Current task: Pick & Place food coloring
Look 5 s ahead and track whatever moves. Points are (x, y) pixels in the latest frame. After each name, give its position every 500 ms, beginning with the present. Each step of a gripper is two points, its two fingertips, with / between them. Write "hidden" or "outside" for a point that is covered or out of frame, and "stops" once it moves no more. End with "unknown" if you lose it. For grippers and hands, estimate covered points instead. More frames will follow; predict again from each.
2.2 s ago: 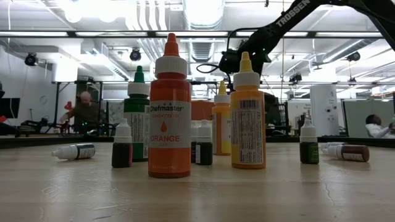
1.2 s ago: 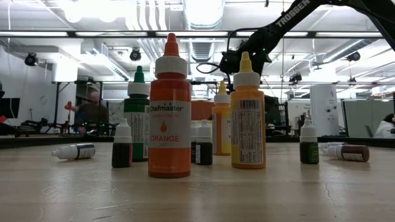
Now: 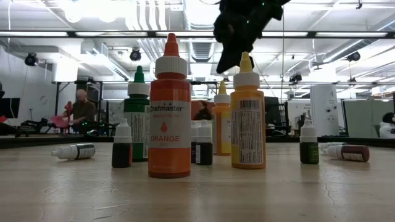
robot's right gripper: (217, 71)/(217, 71) (206, 42)/(206, 42) (199, 22)/(199, 22) outside outside (230, 38)/(230, 38) (224, 48)/(224, 48) (227, 69)/(226, 69) (226, 73)/(223, 76) (221, 65)/(214, 74) (220, 74)/(213, 82)

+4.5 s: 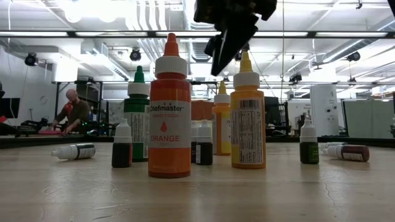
yellow food coloring bottle: (222, 121) (222, 121) (222, 121) (222, 121) (222, 121) (220, 114) (217, 102) (214, 90) (215, 87) (220, 91) (227, 101)
robot's right gripper: (221, 65)/(214, 74) (220, 74)/(213, 82) (225, 90)/(218, 97) (224, 92)/(216, 98) (224, 96)/(215, 102) (225, 100)/(217, 105) (223, 101)/(219, 103) (214, 73)/(211, 77) (212, 71)/(211, 73) (218, 79)/(220, 81) (223, 84)/(226, 86)

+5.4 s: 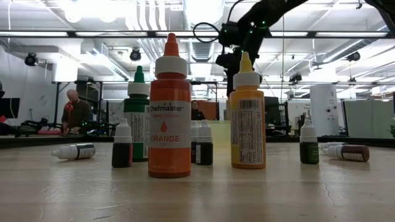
robot's right gripper: (229, 96)/(232, 98) (233, 108)/(237, 109) (237, 112)/(240, 113) (239, 115)/(242, 116) (239, 115)/(243, 116) (238, 115)/(242, 116) (238, 115)/(243, 116) (238, 110)/(243, 111) (238, 109)/(243, 110) (234, 85)/(239, 87) (221, 67)/(224, 72)

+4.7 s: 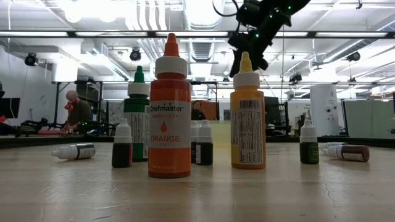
robot's right gripper: (230, 77)/(234, 79) (217, 61)/(219, 67) (214, 35)/(210, 45) (217, 17)/(207, 30) outside outside (276, 11)/(240, 25) (252, 35)/(225, 47) (248, 50)/(222, 62) (264, 64)/(235, 76) (269, 71)/(237, 81)

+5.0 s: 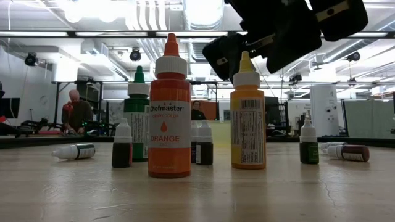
yellow food coloring bottle: (248, 115) (248, 115) (248, 115) (250, 115) (225, 95) (181, 60) (199, 94) (215, 98) (230, 106) (243, 116) (247, 119)
robot's right gripper: (269, 71)/(237, 81) (265, 70)/(234, 81) (258, 71)/(230, 80) (255, 81)/(236, 87) (234, 51)/(219, 59) (181, 42)/(179, 49) (195, 78)/(196, 81) (211, 80)/(213, 82) (226, 93)/(229, 95) (238, 101)/(242, 102) (241, 102)/(245, 104)

